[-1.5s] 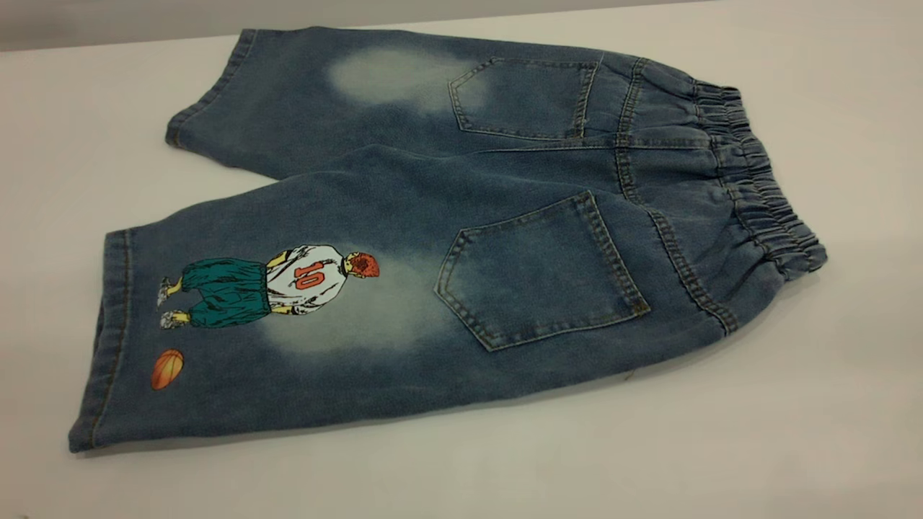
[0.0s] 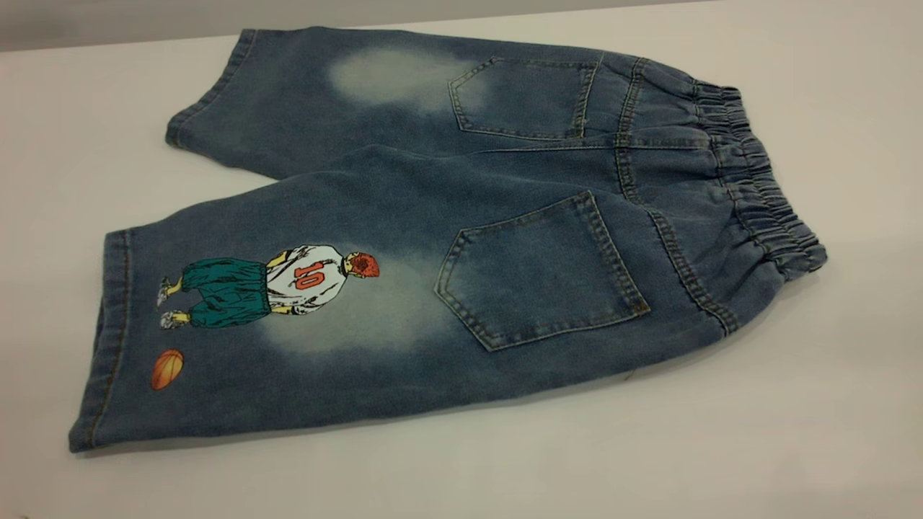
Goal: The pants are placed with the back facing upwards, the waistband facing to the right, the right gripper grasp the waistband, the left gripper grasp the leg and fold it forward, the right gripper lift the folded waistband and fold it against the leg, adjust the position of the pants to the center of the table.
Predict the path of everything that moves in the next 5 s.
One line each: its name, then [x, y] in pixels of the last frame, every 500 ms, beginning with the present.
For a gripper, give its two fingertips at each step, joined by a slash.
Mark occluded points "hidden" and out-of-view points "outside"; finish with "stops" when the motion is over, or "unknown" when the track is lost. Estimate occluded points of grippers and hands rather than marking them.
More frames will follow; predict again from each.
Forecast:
robot's left gripper: outside outside outside outside/[36, 113] [130, 118]/[169, 147] stops
robot's right gripper: outside outside outside [866, 166]/[916, 185] [803, 229]/[844, 251] [768, 208]/[793, 242] [778, 221]/[806, 251] [783, 235]/[813, 265] [763, 257]/[791, 286] [757, 259]/[784, 287] [757, 243]/[783, 270]

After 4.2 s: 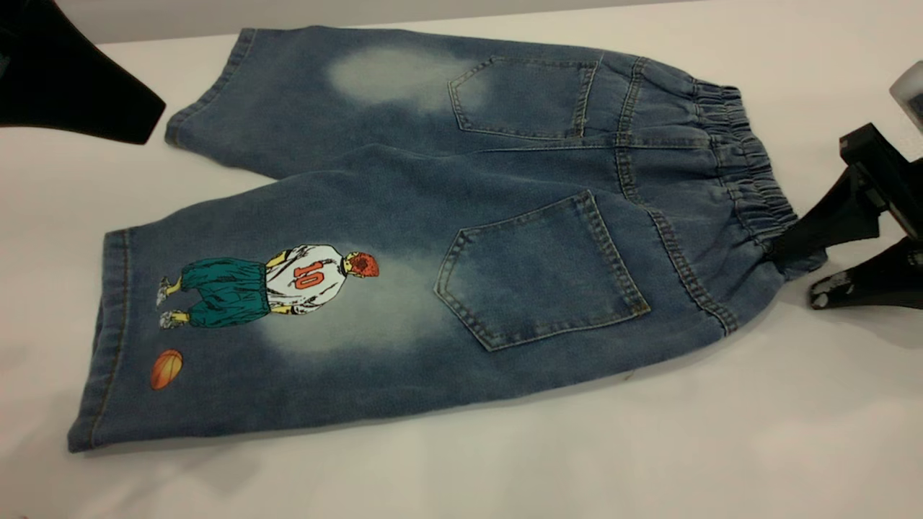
robot's left gripper: [129, 112]/[169, 141] [129, 113]/[169, 142] [129, 113]/[169, 142] [130, 119]/[169, 148] [89, 183]/[119, 223] [14, 344]/[35, 399] outside/[6, 467] [57, 423]/[75, 479] [88, 420]/[101, 466] [110, 422]/[123, 464] [110, 447]/[112, 456]
robot's right gripper: [758, 270]/[786, 300] [760, 243]/[787, 270] [753, 241]/[779, 268] [747, 231]/[768, 256] [754, 232]/[758, 237] [750, 223]/[751, 224] [748, 213]/[750, 215] [746, 208]/[748, 210] [743, 204]/[745, 206] [743, 203]/[744, 206] [736, 193]/[737, 197]

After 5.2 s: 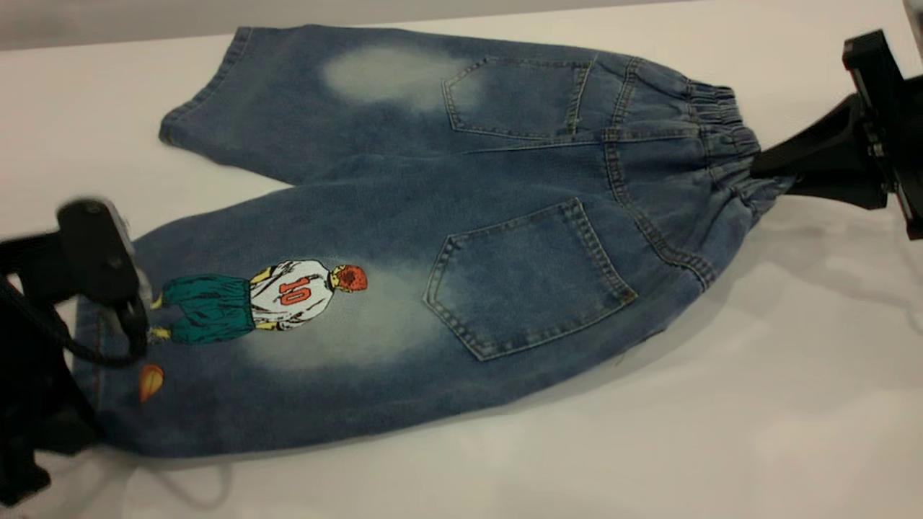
blue denim pants: [427, 234] [451, 220] [455, 170] [456, 114] [467, 92] [472, 90] [471, 92] [469, 94] [478, 104] [494, 113] [496, 112]
robot's left gripper: [92, 452]/[95, 461] [28, 398]/[31, 408] [21, 196]/[27, 206] outside/[77, 9] outside outside outside outside/[273, 7] [268, 23]/[290, 49] outside/[289, 22] outside
robot's right gripper: [734, 184]/[735, 187] [780, 204]/[782, 208] [836, 96]/[837, 100] [844, 34]/[845, 38] [832, 19]/[834, 23] [816, 18]/[818, 22] [816, 16]/[822, 33] [808, 0]/[820, 36] [791, 14]/[803, 51] [756, 22]/[770, 57] [668, 24]/[683, 53]

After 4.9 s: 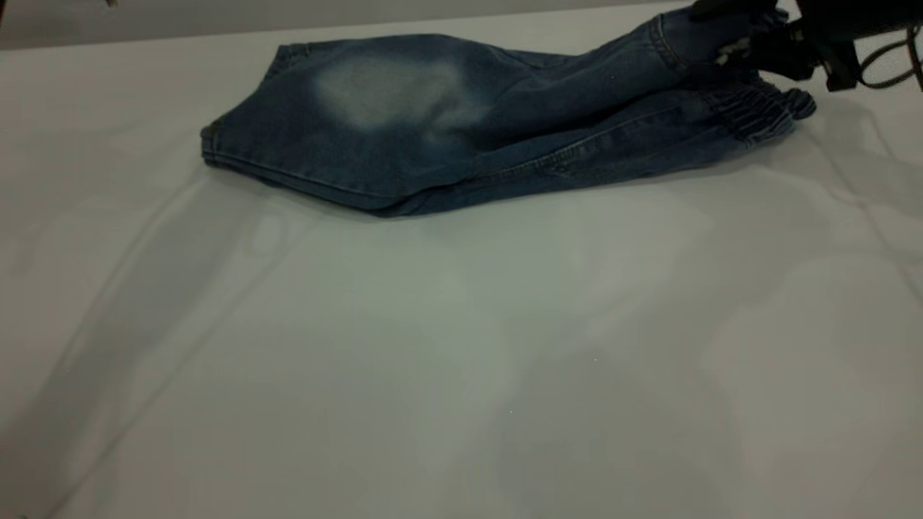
robot's left gripper: outside outside outside outside outside outside outside outside outside outside outside/[289, 4]
robot's right gripper: [671, 34]/[687, 63] [671, 24]/[685, 53] [771, 81]/[788, 112] [814, 154]/[838, 175] [761, 104]/[789, 138] [735, 107]/[770, 139] [713, 96]/[741, 132] [699, 56]/[721, 98] [709, 66]/[732, 107] [691, 98]/[717, 133] [706, 111]/[712, 118]

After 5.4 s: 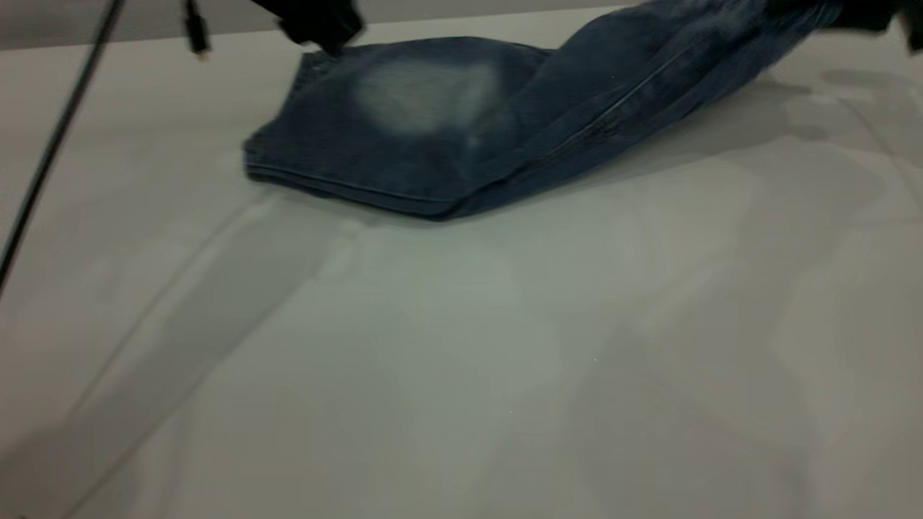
blue denim pants: [512, 102] [532, 100] [544, 98] [557, 103] [564, 106] [556, 104] [558, 111] [557, 121] [547, 131] [536, 142] [527, 147]
robot's left gripper: [339, 9]/[362, 41] [494, 60]/[516, 90] [576, 90]/[601, 117] [615, 116]/[637, 140] [547, 60]/[567, 85] [481, 106]/[499, 129] [531, 140]/[550, 164] outside/[497, 14] outside outside outside
robot's right gripper: [746, 29]/[751, 37] outside outside outside outside outside outside outside outside [477, 18]/[485, 24] [452, 94]/[459, 99]

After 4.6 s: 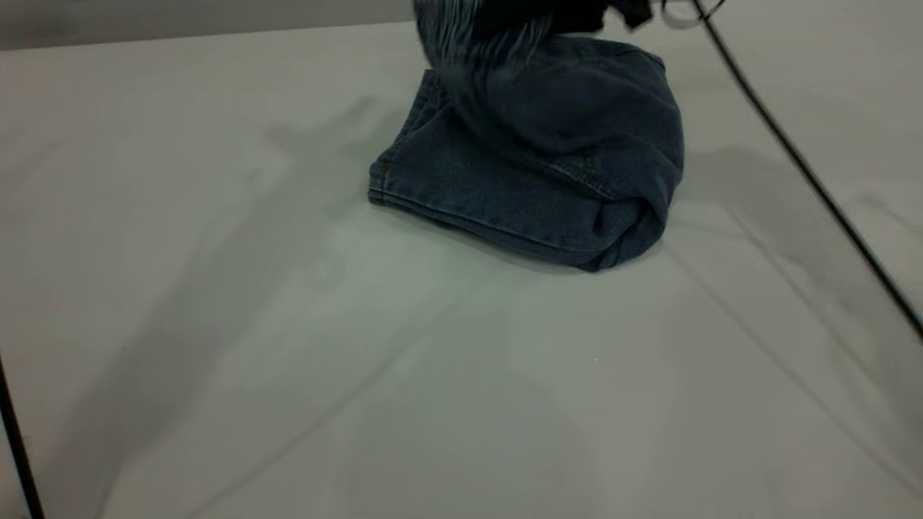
blue denim pants: [534, 144] [526, 147] [516, 151] [506, 157] [499, 160] [499, 162] [502, 178] [504, 193] [500, 216] stops
robot's right gripper: [470, 43]/[478, 49] [446, 86]/[454, 93] outside/[407, 30] outside/[391, 10] [336, 52]/[386, 75] [425, 109]/[471, 118] [426, 176]/[471, 182] [443, 212]/[487, 208] [430, 260]/[469, 242] [408, 158]/[452, 142] outside

